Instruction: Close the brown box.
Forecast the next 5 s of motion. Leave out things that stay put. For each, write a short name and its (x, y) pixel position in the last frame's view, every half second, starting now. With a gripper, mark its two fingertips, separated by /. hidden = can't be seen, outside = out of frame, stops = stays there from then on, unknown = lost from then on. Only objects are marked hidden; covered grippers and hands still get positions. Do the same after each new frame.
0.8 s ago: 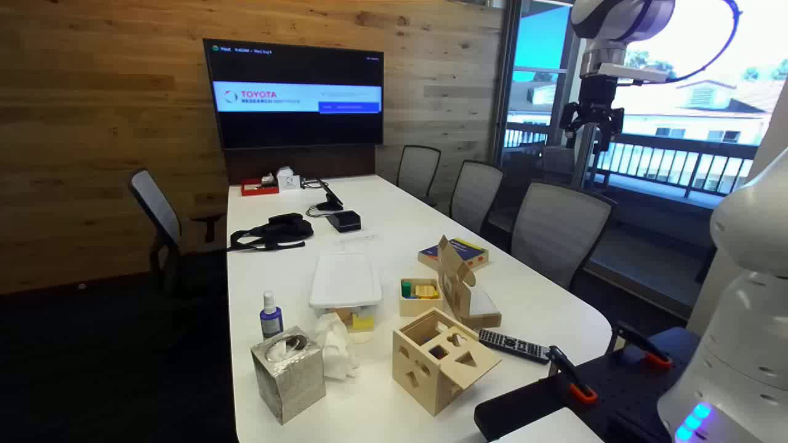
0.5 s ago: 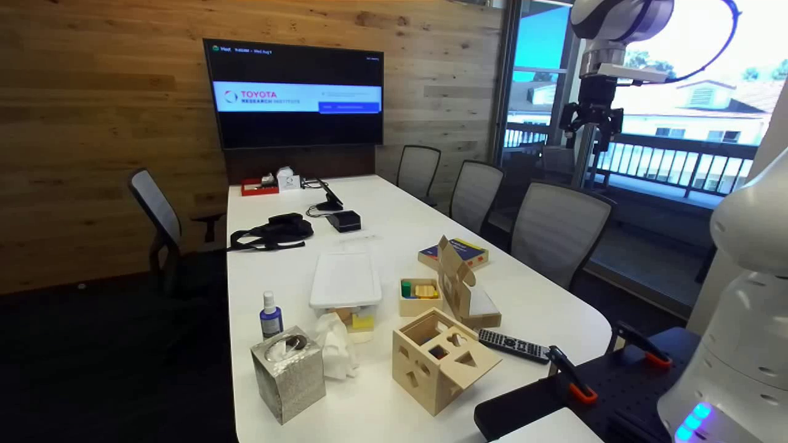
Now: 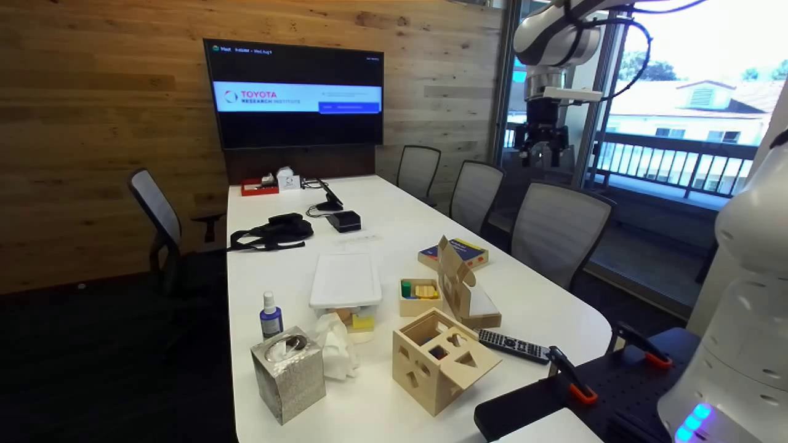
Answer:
gripper: (554, 167)/(528, 167) (502, 190)/(480, 198) (481, 209)/(463, 219) (462, 233)/(447, 243) (447, 255)/(435, 263) (451, 270)/(440, 276) (459, 271)/(445, 279) (468, 276)/(451, 284) (476, 278)/(457, 287) (479, 288)/(459, 297) (481, 290)/(460, 298)

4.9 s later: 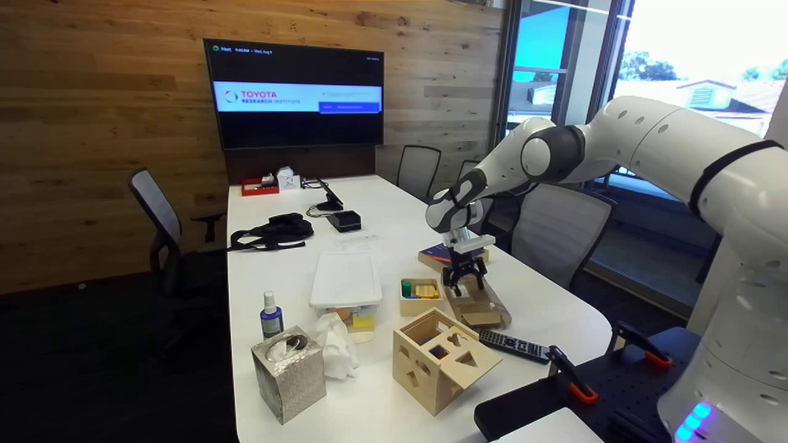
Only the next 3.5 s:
gripper: (481, 290)/(460, 298) (484, 298)/(463, 305) (484, 300)/(463, 306) (486, 302)/(464, 307) (484, 296)/(464, 301) (481, 267)/(460, 272) (483, 234)/(464, 240) (488, 225)/(469, 232)

